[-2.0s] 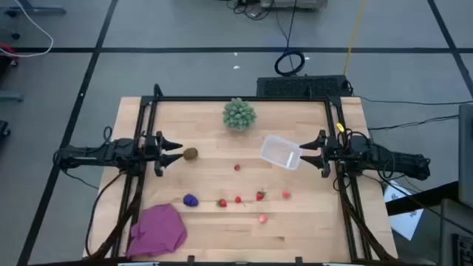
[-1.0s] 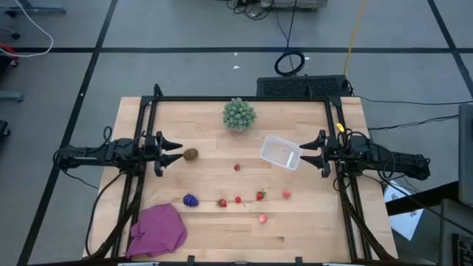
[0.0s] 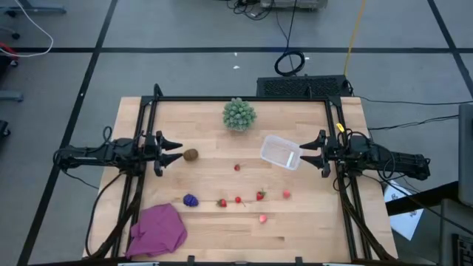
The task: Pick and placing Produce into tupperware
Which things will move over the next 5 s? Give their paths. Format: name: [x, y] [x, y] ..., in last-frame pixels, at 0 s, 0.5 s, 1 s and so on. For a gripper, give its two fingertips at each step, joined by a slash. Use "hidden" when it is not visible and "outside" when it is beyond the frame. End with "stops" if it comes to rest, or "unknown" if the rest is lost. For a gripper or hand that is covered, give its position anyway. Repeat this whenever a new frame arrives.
robot's left gripper: [183, 146]/[183, 155] [182, 143]/[183, 152] [177, 136]/[177, 146] [175, 129]/[178, 140] [182, 137]/[185, 147] [184, 141]/[189, 151] [184, 142]/[191, 156] [183, 152]/[190, 169] [187, 148]/[193, 165] [185, 150]/[192, 165] [189, 151]/[194, 163]
robot's right gripper: [300, 157]/[300, 147] [307, 147]/[305, 139] [329, 136]/[327, 124] [337, 133]/[335, 120] [334, 133]/[332, 121] [331, 134]/[329, 122] [334, 141]/[330, 129] stops

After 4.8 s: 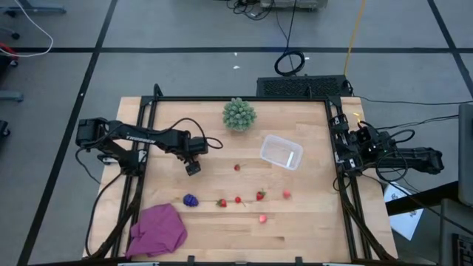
brown kiwi: hidden hidden hidden hidden [237, 160] [256, 154] [272, 156] [277, 146] stops
robot's left gripper: [188, 150]/[195, 165] [190, 153]/[194, 162] [194, 151]/[198, 160] [211, 150]/[214, 162] [237, 154]/[238, 168] [254, 146]/[255, 160] [270, 149]/[271, 162] [275, 141]/[276, 153] [274, 142]/[276, 153] [278, 138]/[279, 150] [278, 144]/[279, 155]
robot's right gripper: [334, 141]/[329, 129] [334, 141]/[329, 129] [334, 141]/[329, 129] [334, 141]/[329, 129] [325, 136]/[323, 124] [308, 133]/[309, 122] [301, 129]/[305, 119] [303, 120]/[310, 113] [303, 121]/[310, 114] [298, 130]/[303, 123] [295, 134]/[301, 126]

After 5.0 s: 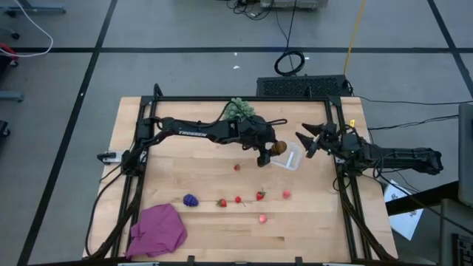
brown kiwi: [279, 147] [274, 153] [275, 157] [276, 157] [275, 157] [273, 157] [275, 156] [277, 153] [279, 150] stops
robot's left gripper: [278, 144]/[279, 155] [273, 150]/[273, 161] [275, 153]/[274, 165] [275, 153]/[274, 165] [274, 152]/[273, 164] [272, 152]/[272, 165] [276, 151]/[275, 164] [276, 148]/[276, 160] [278, 144]/[279, 157] [280, 146]/[281, 158] [282, 146]/[282, 159]
robot's right gripper: [295, 134]/[301, 126] [293, 158]/[292, 147] [293, 158]/[291, 145] [290, 156]/[289, 145] [287, 157]/[285, 145] [294, 159]/[287, 147] [288, 165]/[283, 150] [287, 164]/[282, 148] [285, 160]/[282, 143] stops

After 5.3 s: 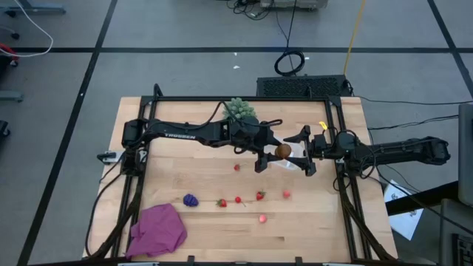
brown kiwi: [283, 151] [283, 150] [283, 149] [283, 149] [282, 149] [282, 149] [279, 155] [265, 184] [250, 220] [250, 229] [251, 231]
red strawberry: [261, 195] [261, 195] [261, 195] [261, 195] [261, 195] [261, 195] [261, 195] [247, 210] [220, 235] [213, 237] [212, 238]
robot's left gripper: [282, 147]/[283, 159] [282, 146]/[283, 159] [282, 146]/[282, 159] [282, 146]/[282, 159] [282, 147]/[282, 159] [281, 145]/[281, 161] [281, 144]/[282, 160] [281, 145]/[281, 159] [231, 140]/[234, 152] [228, 144]/[230, 156] [228, 149]/[230, 161]
robot's right gripper: [284, 156]/[283, 140] [284, 155]/[283, 139] [284, 153]/[283, 141] [285, 152]/[284, 141] [285, 152]/[284, 141] [285, 151]/[284, 141] [285, 151]/[284, 142] [285, 151]/[284, 142] [284, 154]/[283, 145] [284, 153]/[283, 145] [287, 169]/[284, 159]

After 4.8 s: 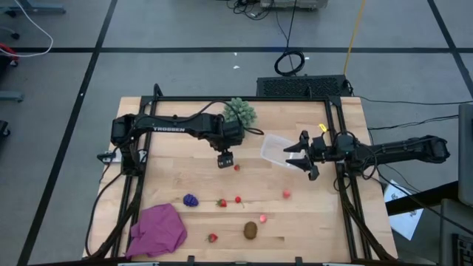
robot's left gripper: [227, 145]/[230, 157] [227, 166]/[228, 179] [253, 204]/[255, 219] [257, 225]/[260, 240] [244, 213]/[250, 226] [232, 210]/[239, 222] [226, 201]/[233, 213] [221, 201]/[224, 215] [222, 198]/[222, 212] stops
robot's right gripper: [285, 160]/[283, 151] [292, 190]/[287, 181] [300, 209]/[292, 200] [303, 212]/[295, 203] stops

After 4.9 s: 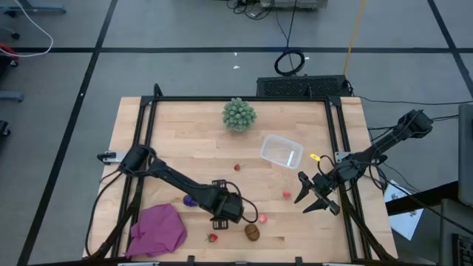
robot's left gripper: [224, 198]/[224, 211] [223, 198]/[223, 211] [223, 199]/[223, 210] [224, 200]/[225, 207] [232, 189]/[232, 197] [251, 166]/[252, 174] [273, 139]/[276, 147] [275, 144]/[277, 150] stops
robot's right gripper: [302, 212]/[295, 204] [302, 212]/[295, 204] [302, 212]/[295, 204] [302, 212]/[294, 204] [300, 202]/[293, 193] [306, 164]/[303, 153] [305, 137]/[308, 128] [310, 127]/[315, 119] stops

